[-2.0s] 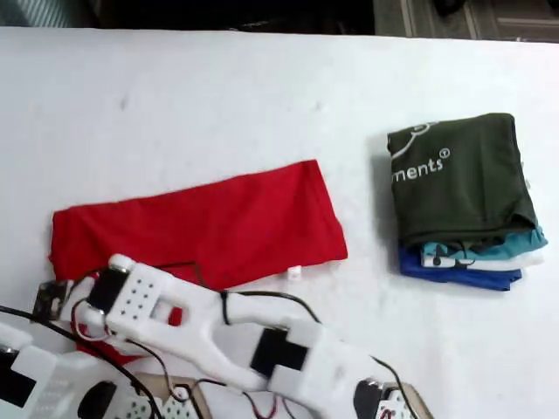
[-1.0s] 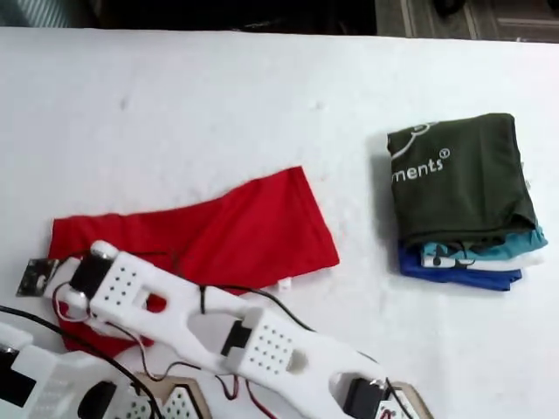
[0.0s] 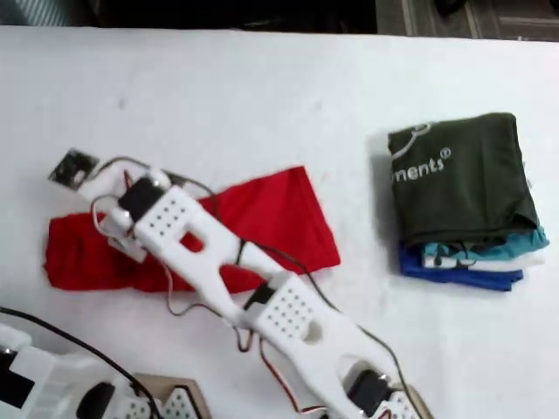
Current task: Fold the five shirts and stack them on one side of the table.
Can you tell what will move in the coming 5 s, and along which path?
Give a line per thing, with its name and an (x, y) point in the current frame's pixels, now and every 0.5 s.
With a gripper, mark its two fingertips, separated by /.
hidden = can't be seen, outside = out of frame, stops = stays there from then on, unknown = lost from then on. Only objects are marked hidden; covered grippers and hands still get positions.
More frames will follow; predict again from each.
right gripper: (126, 227)/(131, 221) (122, 236)/(134, 221) (109, 270)/(118, 254) (113, 260)/(121, 247) (117, 250)/(124, 240) (126, 243)/(133, 235) (156, 243)/(162, 236) (99, 259)/(105, 251) (95, 264)/(100, 255) (146, 217)/(153, 209) (238, 189)/(255, 181)

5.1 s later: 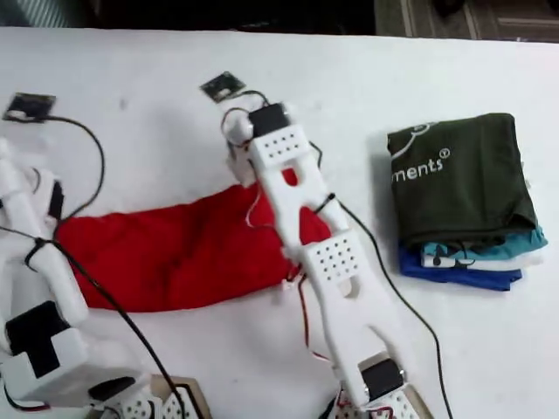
red shirt: (194, 244) (194, 244) (196, 244) (200, 240) (201, 239) (201, 239) (201, 239) (210, 240) (224, 243) (225, 244) (185, 247)
left gripper: (59, 215)/(42, 213) (82, 230)/(63, 227) (76, 230)/(67, 228) (56, 218)/(48, 216) (31, 204)/(17, 203) outside outside outside outside outside outside
right gripper: (258, 185)/(278, 176) (275, 203)/(297, 194) (286, 197)/(296, 193) (286, 186)/(298, 181) (296, 193)/(316, 186) (313, 221)/(336, 213) (313, 230)/(335, 223) (330, 231)/(342, 227) (332, 228)/(340, 225) (293, 229)/(301, 223) (189, 248)/(195, 241)

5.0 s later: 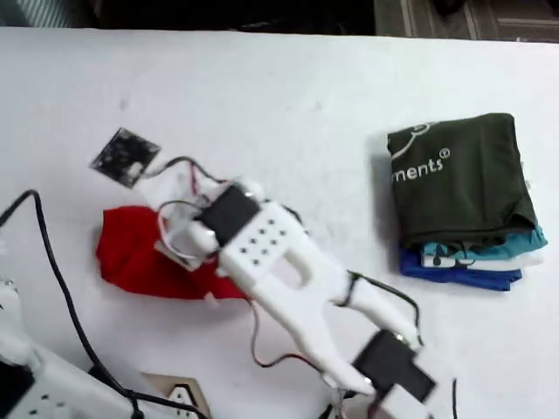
red shirt: (185, 247) (169, 245) (166, 251) (161, 255) (161, 255) (159, 256) (160, 255) (161, 254) (160, 254) (157, 255) (155, 255)
right gripper: (189, 248)/(195, 241) (136, 244)/(142, 237) (106, 257)/(111, 249) (147, 232)/(156, 221) (119, 312)/(123, 302) (121, 249)/(126, 242) (111, 217)/(117, 210) (88, 230)/(92, 223) (87, 241)/(92, 233) (99, 260)/(103, 253) (113, 240)/(119, 232)

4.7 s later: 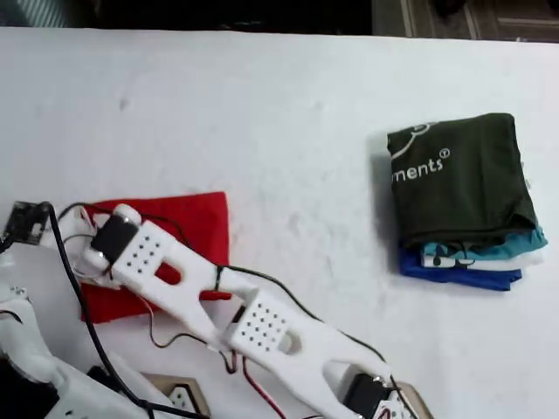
red shirt: (155, 255) (155, 255) (155, 255) (155, 255) (159, 255) (165, 255) (165, 256) (203, 264) (276, 236) (293, 223) (293, 224)
right gripper: (103, 268)/(107, 260) (120, 222)/(127, 213) (212, 268)/(232, 248) (191, 261)/(229, 243) (195, 272)/(230, 254) (205, 276)/(236, 260) (213, 286)/(223, 280) (259, 276)/(268, 271) (341, 215)/(350, 211) (350, 200)/(365, 195) (337, 211)/(360, 207)

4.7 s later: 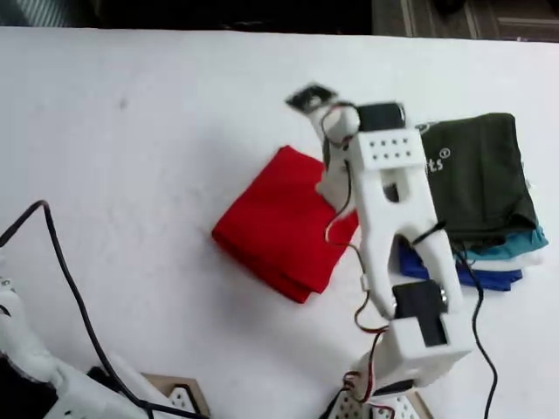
red shirt: (293, 223) (293, 224) (292, 225) (292, 225) (292, 225) (292, 225) (295, 223) (319, 219) (413, 177) (458, 156) (477, 146)
right gripper: (344, 207)/(364, 200) (333, 213)/(358, 211) (322, 219)/(351, 222) (311, 225)/(345, 233) (310, 207)/(344, 224) (305, 214)/(339, 229) (314, 215)/(333, 222) (345, 195)/(354, 196) (424, 158)/(433, 158) (472, 144)/(481, 143) (492, 130)/(500, 130)

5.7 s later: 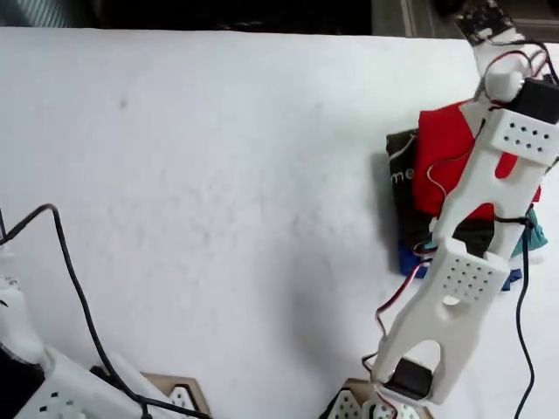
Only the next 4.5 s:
right gripper: (486, 132)/(505, 129) (479, 133)/(496, 132) (496, 146)/(508, 145) (509, 151)/(518, 150) (518, 155)/(528, 155) (539, 174)/(550, 173) (533, 172)/(544, 171) (507, 180)/(517, 179) (470, 166)/(481, 166) (466, 152)/(477, 152)

